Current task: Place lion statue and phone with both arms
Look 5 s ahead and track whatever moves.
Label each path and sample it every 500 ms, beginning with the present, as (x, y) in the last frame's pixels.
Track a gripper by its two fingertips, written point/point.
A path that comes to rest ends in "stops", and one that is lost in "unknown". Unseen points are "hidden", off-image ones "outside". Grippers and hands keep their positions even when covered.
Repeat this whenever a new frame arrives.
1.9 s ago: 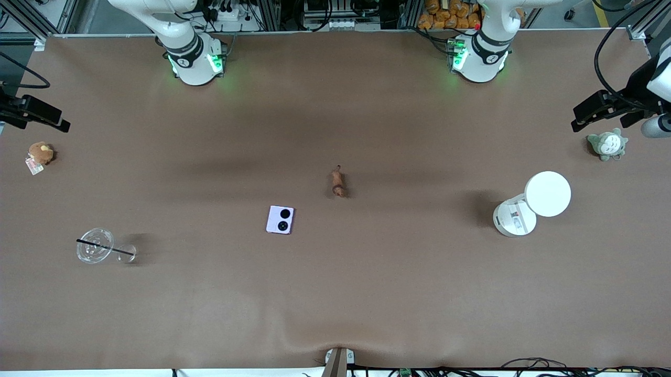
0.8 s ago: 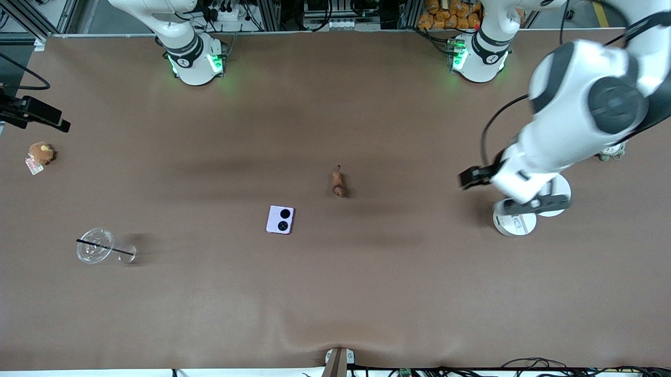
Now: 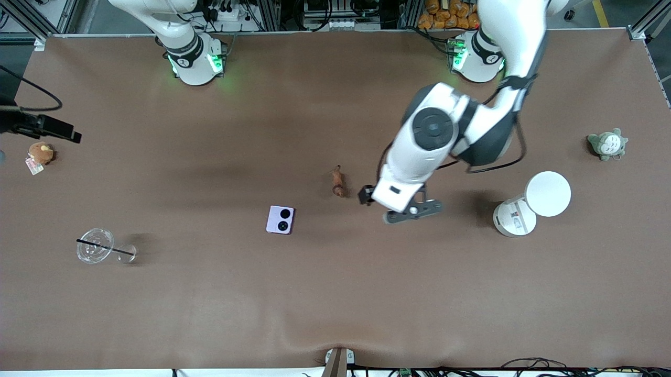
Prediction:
robot's left gripper: (368, 204)/(400, 196) (341, 204)/(369, 196) (325, 187)/(353, 180) (324, 183)/(348, 176) (335, 183)/(344, 180) (351, 196)/(361, 193) (404, 214)/(414, 212) (457, 224)/(468, 223) (465, 223)/(475, 222) (473, 225)/(483, 224) (466, 225)/(489, 224)
robot's right gripper: (42, 134)/(79, 138) (43, 142)/(78, 152) (40, 161)/(73, 173) (19, 166)/(53, 178) (16, 165)/(49, 178) (27, 166)/(61, 179) (133, 190)/(167, 195) (202, 208)/(233, 214) (253, 220)/(280, 227) (264, 217)/(291, 222) (264, 216)/(290, 220)

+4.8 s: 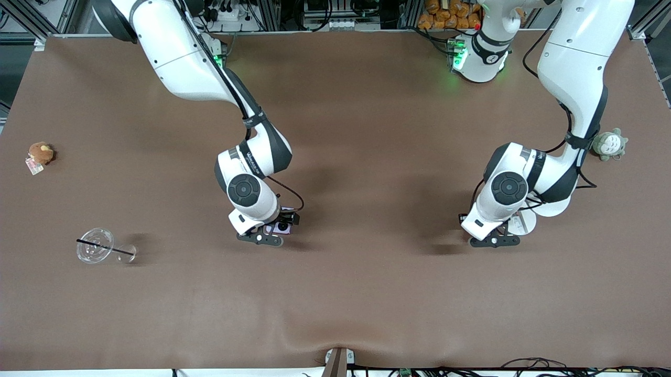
lavender flip phone: (280, 219) (280, 219) (277, 224) (253, 234) (196, 236) (183, 230) (175, 232) (166, 235) stops
robot's left gripper: (472, 225)/(486, 224) (463, 227)/(493, 225) (470, 231)/(505, 228) (504, 228)/(544, 220) (565, 190)/(604, 182) (581, 146)/(625, 139) (586, 147)/(631, 141) (594, 138)/(640, 136) (585, 130)/(633, 130) (586, 130)/(633, 130) (581, 132)/(627, 133)
robot's right gripper: (264, 216)/(291, 220) (266, 215)/(292, 220) (270, 216)/(293, 220) (245, 227)/(267, 234) (180, 230)/(204, 237) (172, 223)/(194, 228) (151, 227)/(173, 232) (151, 230)/(173, 233) (151, 231)/(176, 233) (149, 230)/(175, 232) (132, 224)/(160, 226)

